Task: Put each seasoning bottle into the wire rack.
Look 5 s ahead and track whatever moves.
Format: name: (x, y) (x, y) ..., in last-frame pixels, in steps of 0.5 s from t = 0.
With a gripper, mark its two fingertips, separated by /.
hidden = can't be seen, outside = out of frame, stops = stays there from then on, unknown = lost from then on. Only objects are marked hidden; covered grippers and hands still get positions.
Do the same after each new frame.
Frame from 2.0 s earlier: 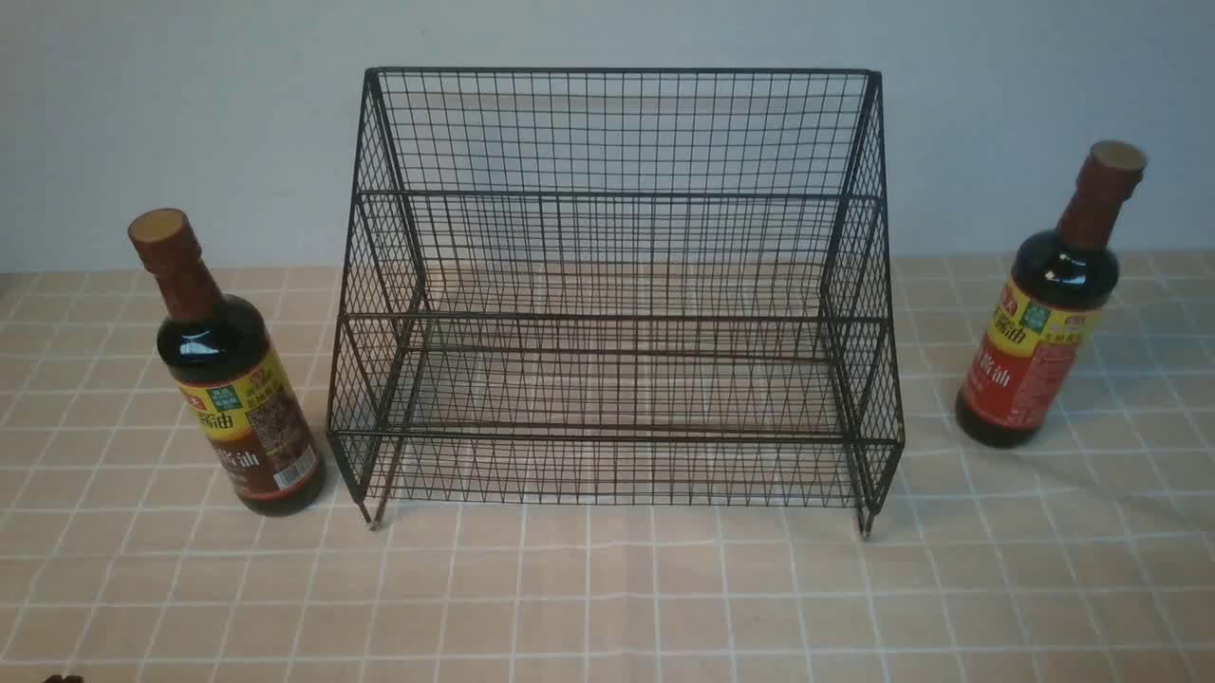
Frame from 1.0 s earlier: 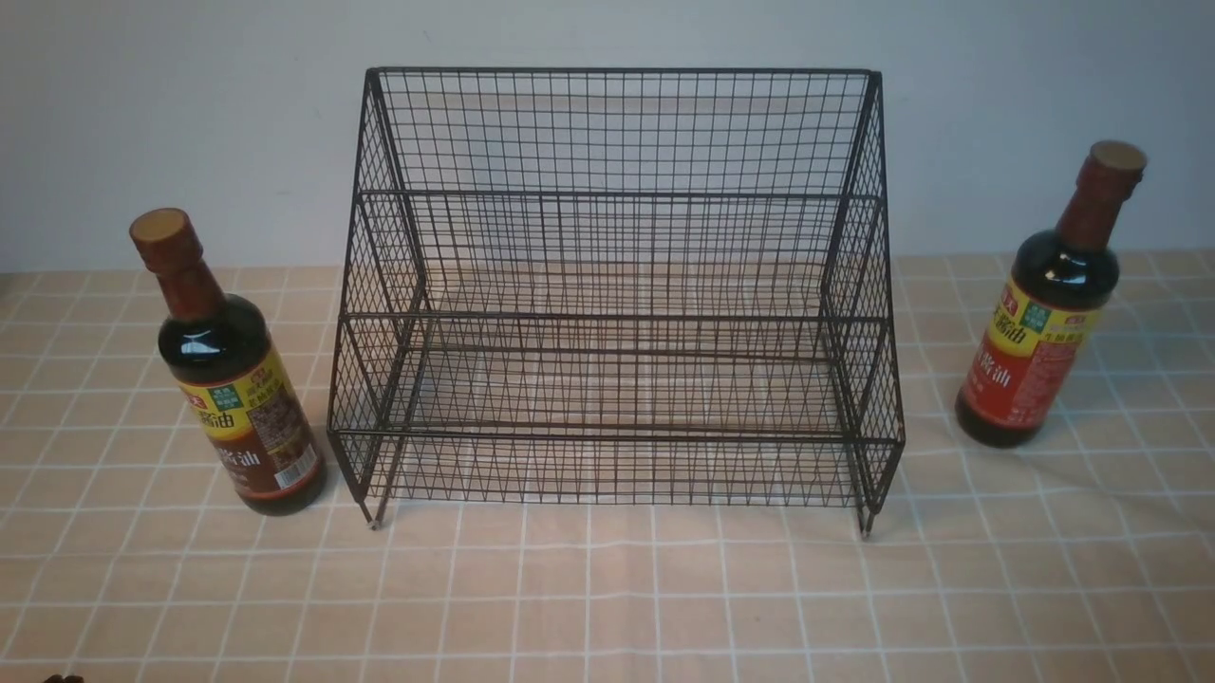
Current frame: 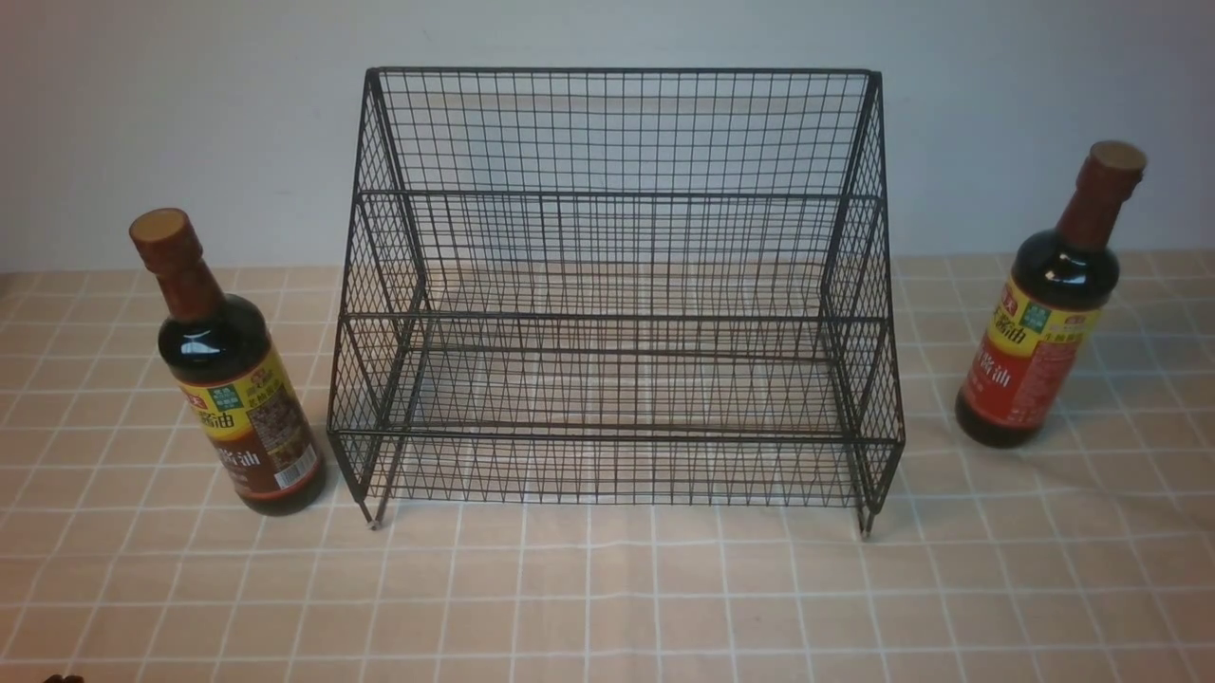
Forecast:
red-label soy sauce bottle: (1042, 307) (1042, 307) (1042, 307) (1088, 257) (1106, 126) (938, 68) (794, 134) (781, 203) (775, 259) (775, 269) (774, 269)
robot's right gripper: outside outside (1075, 129)/(1169, 116) (1054, 189)/(1100, 180) outside outside outside (744, 61)/(789, 51) (745, 156)/(787, 144) (767, 69)/(859, 46) outside

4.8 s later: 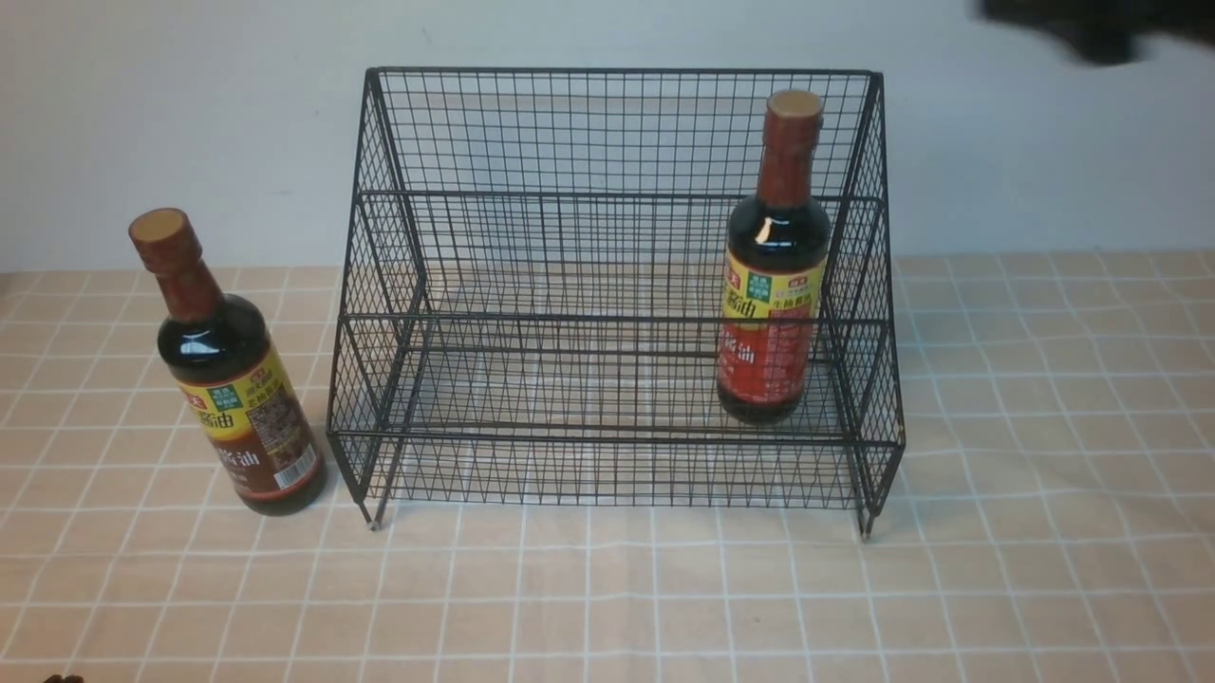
robot's left gripper: outside outside outside outside outside outside outside outside outside outside/(71, 154) (83, 195)/(191, 190)

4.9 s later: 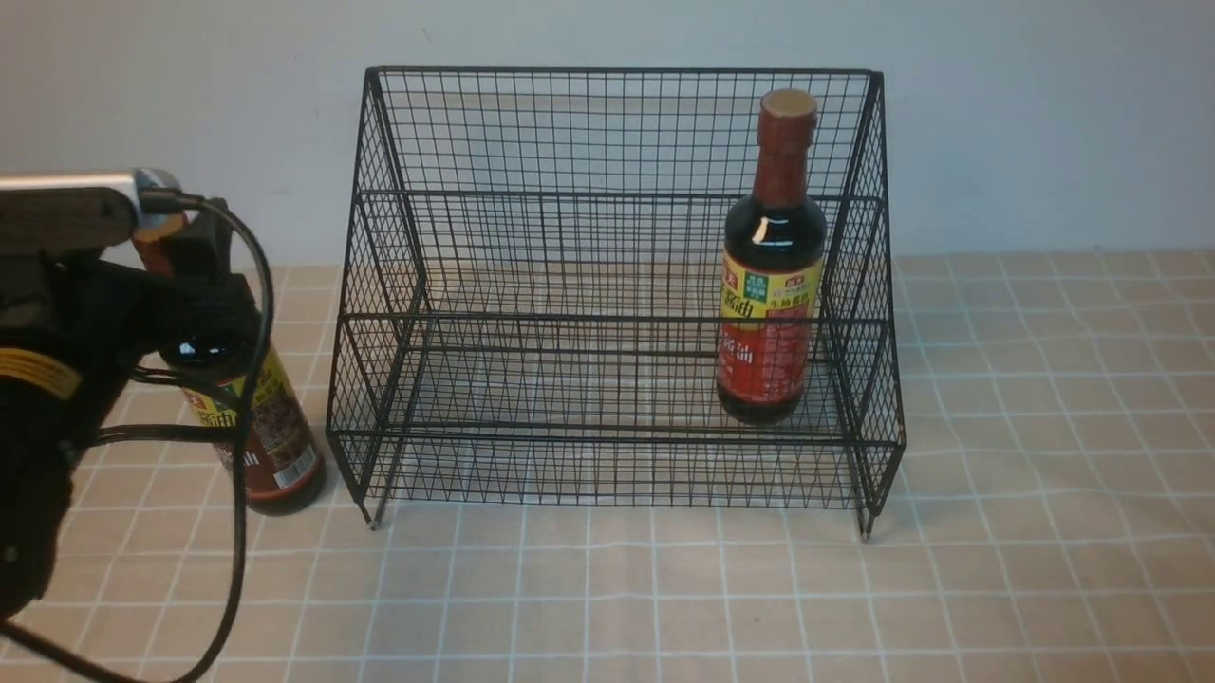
brown-label soy sauce bottle: (232, 374) (281, 285) (330, 195) (380, 106) (439, 209) (463, 258) (457, 266) stops
robot's left gripper: (54, 177)/(175, 172) (138, 201)/(186, 201) outside outside outside (450, 77)/(492, 89) (422, 68)/(490, 86) outside outside outside outside

